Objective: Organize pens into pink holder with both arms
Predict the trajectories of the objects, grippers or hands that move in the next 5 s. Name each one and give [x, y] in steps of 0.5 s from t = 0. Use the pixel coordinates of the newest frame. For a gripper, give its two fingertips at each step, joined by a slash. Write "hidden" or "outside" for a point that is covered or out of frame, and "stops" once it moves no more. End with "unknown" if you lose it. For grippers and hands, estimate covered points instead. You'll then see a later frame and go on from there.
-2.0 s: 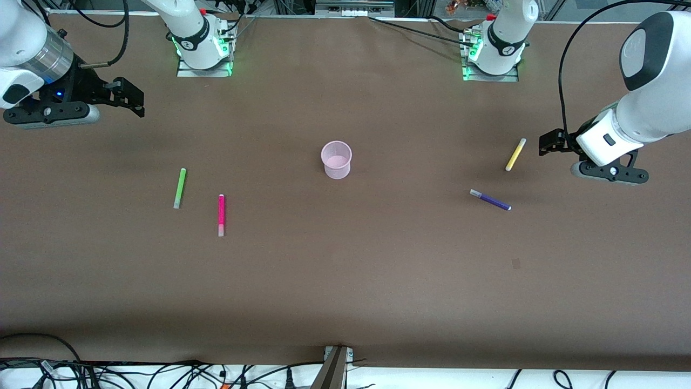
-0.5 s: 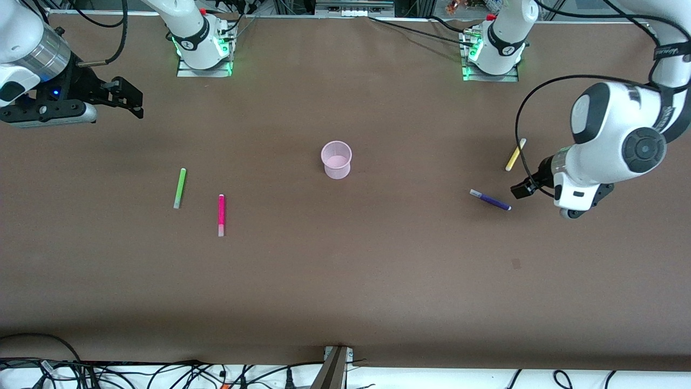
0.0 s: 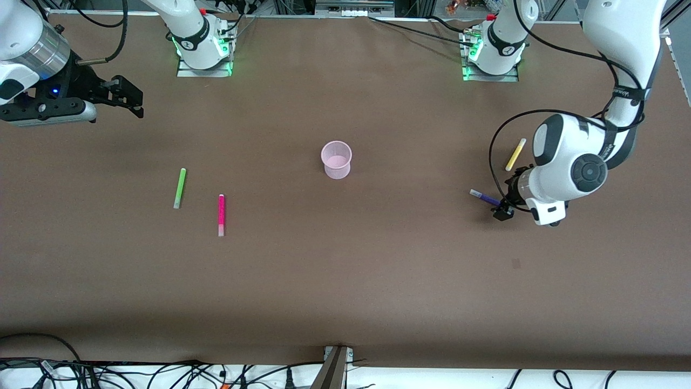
purple pen: [490, 200] [490, 200] [490, 200] [490, 200] [491, 201] [483, 193] [453, 174] [411, 161] [369, 148] [352, 157] [347, 155]
robot's left gripper: [492, 211]/[504, 184] [490, 214]/[502, 190] [491, 213]/[502, 190] [490, 212]/[499, 193] [491, 207]/[494, 201] [491, 207]/[494, 202] [440, 172]/[443, 167] [388, 148]/[391, 143] [365, 144]/[368, 140] [355, 162]/[358, 158] [350, 160]/[354, 157]
robot's right gripper: [97, 120]/[140, 115] [105, 127]/[149, 121] [105, 128]/[149, 122] [106, 128]/[149, 122] [108, 128]/[151, 122] [127, 149]/[167, 143] [135, 157]/[174, 151] [159, 176]/[194, 171] [198, 199]/[225, 197] [209, 199]/[224, 198] [215, 201]/[222, 200]

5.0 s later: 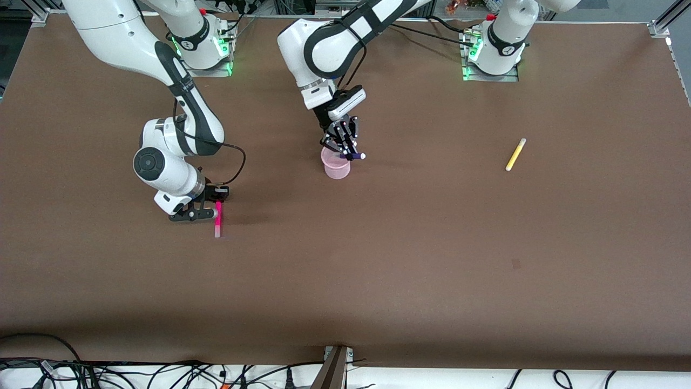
pink pen: [218, 216] [217, 210] [217, 186] [254, 165] [323, 146] [353, 135] [347, 139] [343, 143] [337, 152] stops
robot's left gripper: [350, 160]/[354, 157] [346, 163]/[358, 152] [349, 160]/[366, 142] [395, 150]/[420, 126] [474, 142]/[510, 124] [535, 143]/[576, 138] [547, 148]/[585, 149] [549, 144]/[587, 147] stops
robot's right gripper: [215, 201]/[221, 200] [214, 195]/[219, 194] [214, 163]/[219, 163] [256, 143]/[261, 146] [332, 128]/[336, 131] [363, 116]/[367, 120] [353, 121]/[358, 124] [351, 122]/[356, 125] [343, 126]/[356, 135] [310, 142]/[336, 157] [226, 147]/[259, 153]

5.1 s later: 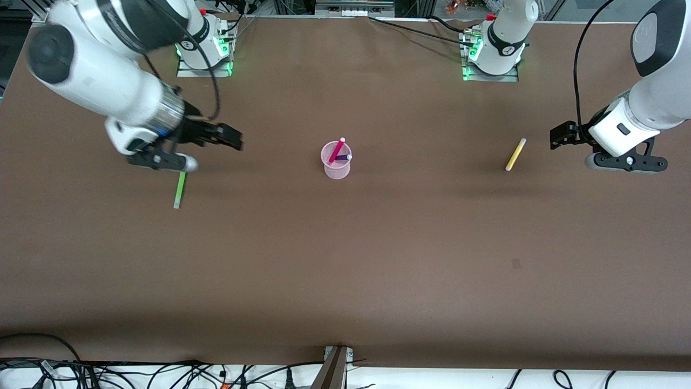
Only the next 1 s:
robot's right gripper: [206, 144]/[240, 147] [127, 134]/[166, 131] [119, 141]/[159, 139]

